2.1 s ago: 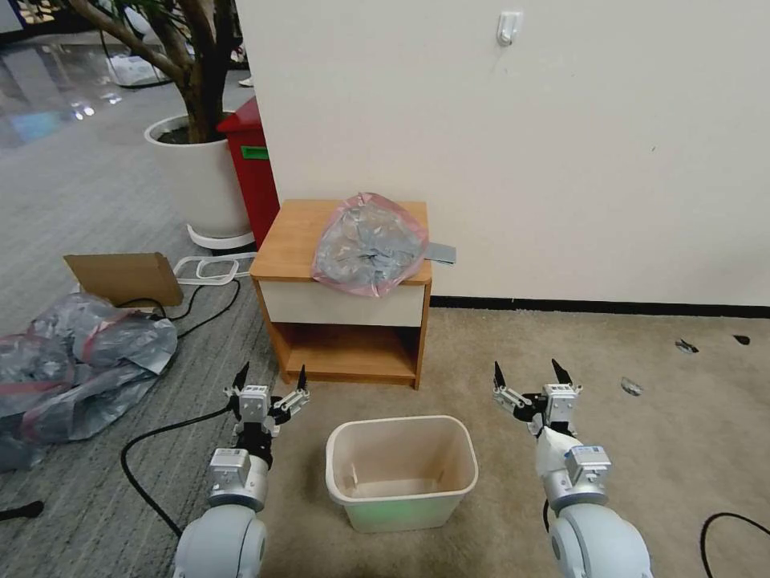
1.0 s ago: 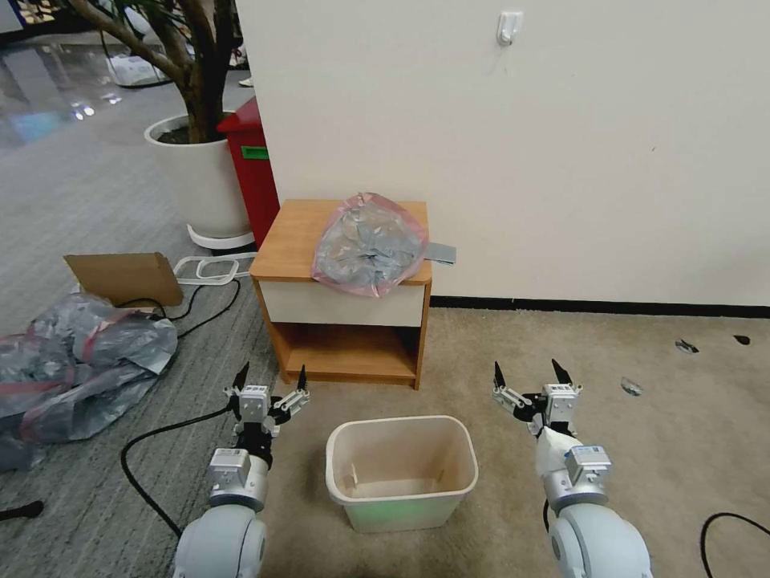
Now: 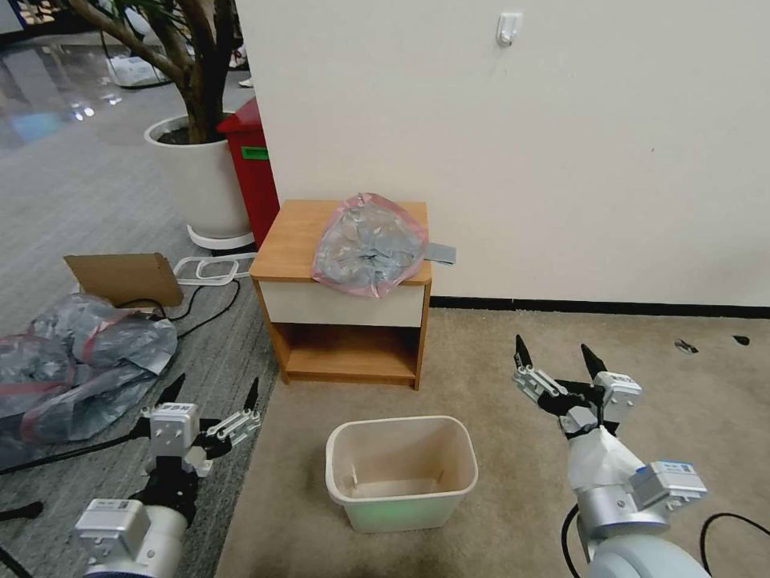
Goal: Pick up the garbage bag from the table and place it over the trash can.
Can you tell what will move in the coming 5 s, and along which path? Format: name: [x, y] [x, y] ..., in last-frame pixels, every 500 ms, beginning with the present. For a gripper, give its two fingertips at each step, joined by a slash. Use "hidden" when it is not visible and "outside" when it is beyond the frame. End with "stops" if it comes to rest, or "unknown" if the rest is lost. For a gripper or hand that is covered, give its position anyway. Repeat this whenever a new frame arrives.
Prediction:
gray garbage bag with pink rim: [372, 244] [372, 244] [372, 244] [372, 244] [372, 244] [370, 252] [348, 311] [354, 391] [345, 418] [330, 444] [346, 467]
robot's left gripper: [186, 376]/[258, 378] [165, 381]/[237, 379] [148, 385]/[221, 379] [147, 388]/[220, 383] [147, 391]/[220, 385] [152, 390]/[224, 384] [160, 385]/[231, 381] [170, 376]/[239, 373] [174, 365]/[243, 363] stops
robot's right gripper: [582, 348]/[518, 339] [537, 325]/[498, 305] [474, 286]/[465, 253] [457, 276]/[451, 243] [445, 257]/[442, 240] [447, 250]/[447, 250] [424, 294]/[424, 294] [412, 361]/[412, 361] [396, 379]/[396, 379] [382, 384]/[382, 383] [431, 411]/[431, 411]

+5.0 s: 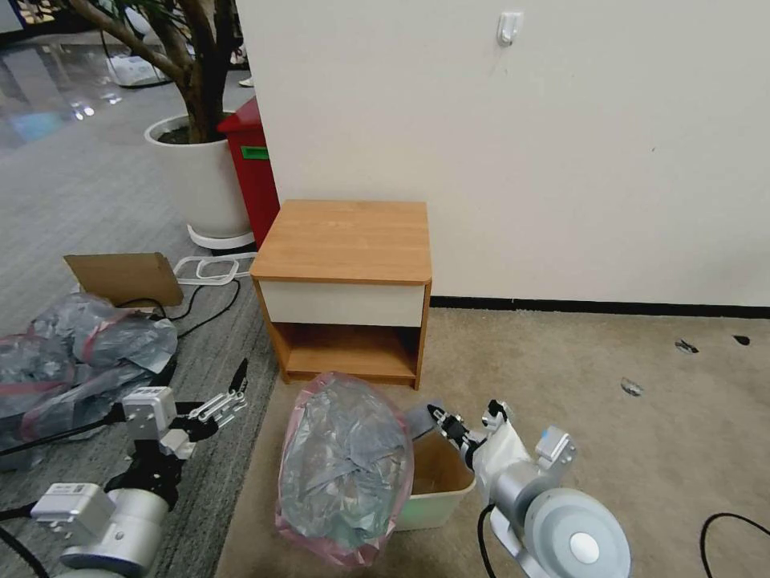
gray garbage bag with pink rim: [346, 467] [346, 471] [349, 472] [356, 470] [356, 470] [357, 473] [360, 476] stops
robot's left gripper: [178, 361]/[247, 359] [181, 363]/[250, 361] [187, 359]/[254, 359] [217, 364]/[281, 368] [300, 403]/[357, 420] [307, 441]/[345, 448] [320, 444]/[357, 451] [319, 439]/[356, 445] [306, 439]/[346, 444] [312, 448]/[348, 451] [310, 449]/[344, 451]
robot's right gripper: [431, 411]/[431, 411] [438, 433]/[434, 430] [457, 438]/[433, 417] [481, 423]/[444, 392] [499, 415]/[462, 386] [497, 418]/[460, 388] [499, 420]/[462, 389] [498, 419]/[461, 389] [492, 421]/[455, 391] stops

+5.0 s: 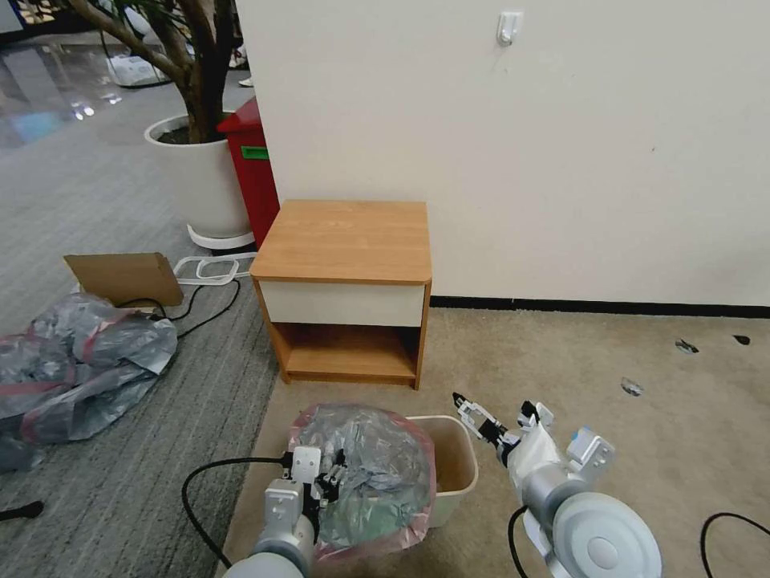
gray garbage bag with pink rim: [363, 480] [366, 474] [369, 470] [362, 436] [357, 426] [357, 424] [358, 425] [365, 431] [377, 431] [386, 416] [389, 414]
cream plastic trash can: [401, 473] [400, 474] [401, 470] [397, 435] [396, 422] [398, 419] [399, 421] [398, 429] [408, 444] [411, 445] [407, 433]
robot's left gripper: [310, 449]/[344, 451] [322, 449]/[346, 451] [338, 441]/[341, 441] [334, 398]/[337, 398] [328, 383]/[331, 383] [333, 380]/[336, 381] [335, 382]/[337, 383] [334, 393]/[337, 393] [345, 403]/[347, 403] [345, 401]/[348, 401] [341, 391]/[343, 392]
robot's right gripper: [493, 424]/[456, 395] [495, 427]/[457, 398] [490, 416]/[451, 393] [430, 410]/[386, 420] [419, 398]/[373, 406] [413, 388]/[373, 401] [396, 389]/[382, 394] [392, 388]/[392, 388] [403, 349]/[403, 350] [432, 334]/[432, 334] [460, 341]/[460, 341]

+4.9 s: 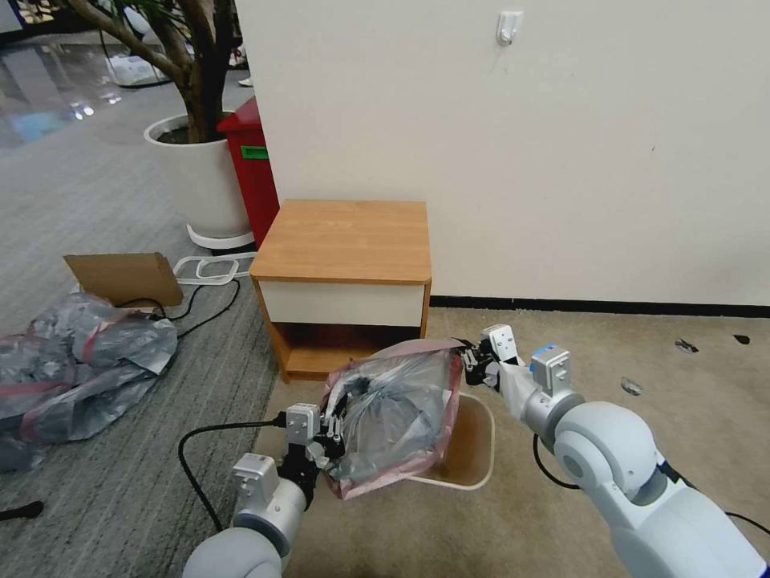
gray garbage bag with pink rim: [390, 415] [387, 406] [382, 395] [372, 374] [367, 367] [368, 363] [368, 359] [368, 358] [366, 354] [361, 349] [357, 347]
cream plastic trash can: [409, 436] [402, 420] [395, 404] [381, 387] [375, 377] [376, 372] [377, 368] [377, 367] [373, 364] [362, 359] [355, 356]
robot's left gripper: [343, 394]/[346, 394] [339, 389]/[342, 389] [333, 388]/[336, 387] [315, 366]/[317, 366] [310, 358]/[312, 357] [310, 354]/[313, 354] [312, 355]/[315, 354] [313, 357]/[315, 357] [309, 354]/[312, 354] [301, 351]/[303, 350] [295, 350]/[297, 349]
robot's right gripper: [455, 340]/[455, 340] [460, 338]/[452, 341] [465, 332]/[428, 344] [442, 382]/[393, 383] [433, 392]/[387, 390] [419, 396]/[378, 386] [405, 386]/[381, 379] [399, 381]/[397, 381] [407, 386]/[406, 386] [416, 386]/[416, 386] [423, 384]/[423, 384]

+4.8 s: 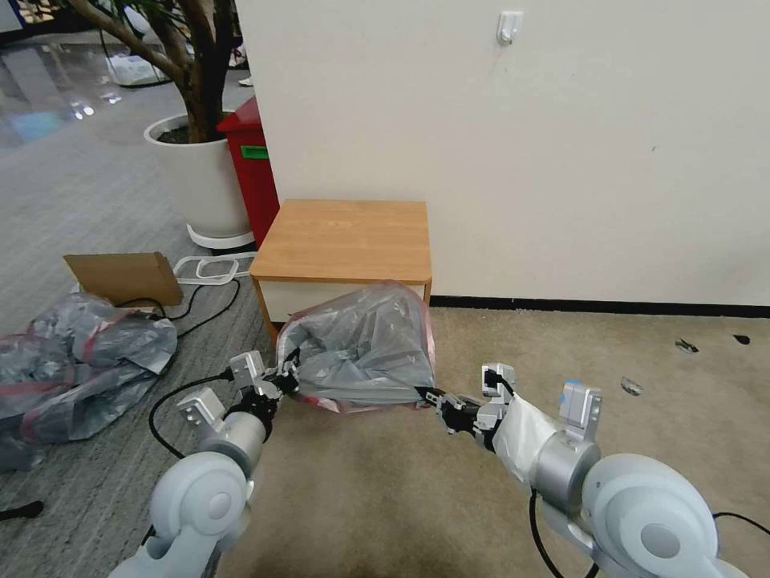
gray garbage bag with pink rim: [359, 349] [355, 344] [357, 356] [360, 362] [362, 360] [365, 358] [370, 359] [375, 361] [375, 365] [375, 366] [372, 361]
cream plastic trash can: [357, 356] [353, 355] [356, 364] [358, 369] [361, 367] [363, 365] [368, 368] [373, 371] [374, 369] [374, 366] [371, 362]
robot's left gripper: [296, 349]/[298, 348] [293, 350]/[295, 349] [296, 359]/[298, 358] [301, 359]/[303, 358] [305, 357]/[307, 356] [305, 357]/[307, 356] [309, 359]/[311, 358] [312, 365]/[314, 364] [317, 371]/[319, 370] [313, 360]/[315, 359] [313, 357]/[314, 356]
robot's right gripper: [420, 387]/[420, 387] [425, 378]/[419, 377] [458, 349]/[425, 346] [477, 322]/[429, 309] [456, 330]/[423, 318] [446, 326]/[431, 321] [444, 317]/[443, 317] [456, 313]/[456, 313] [458, 329]/[458, 329] [454, 349]/[454, 349] [449, 345]/[449, 345]

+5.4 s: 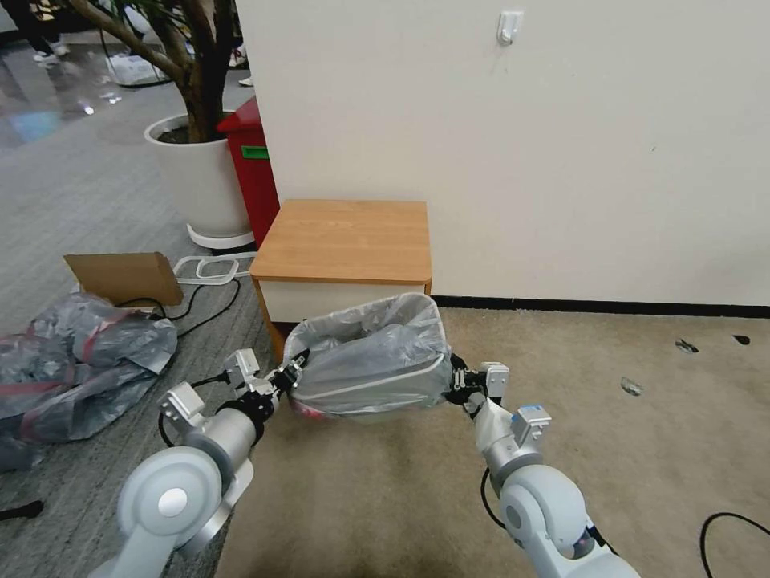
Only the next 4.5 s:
gray garbage bag with pink rim: [369, 356] [362, 368] [355, 380] [363, 383] [371, 386] [378, 385] [385, 384] [388, 383] [392, 384] [395, 384]
cream plastic trash can: [368, 359] [362, 370] [355, 382] [363, 384] [371, 387] [378, 387] [385, 387] [388, 386] [392, 386] [395, 387]
robot's left gripper: [308, 352]/[310, 351] [296, 351]/[298, 350] [293, 358]/[296, 358] [307, 355]/[309, 355] [313, 349]/[316, 349] [322, 345]/[325, 345] [328, 344]/[331, 344] [334, 341]/[336, 341] [340, 340]/[343, 341] [344, 339]/[347, 339]
robot's right gripper: [449, 353]/[449, 353] [452, 339]/[436, 335] [454, 298]/[406, 310] [374, 324]/[352, 352] [355, 368]/[355, 369] [345, 368]/[345, 369] [356, 373]/[356, 373] [360, 371]/[360, 371] [363, 372]/[363, 372] [367, 374]/[367, 374]

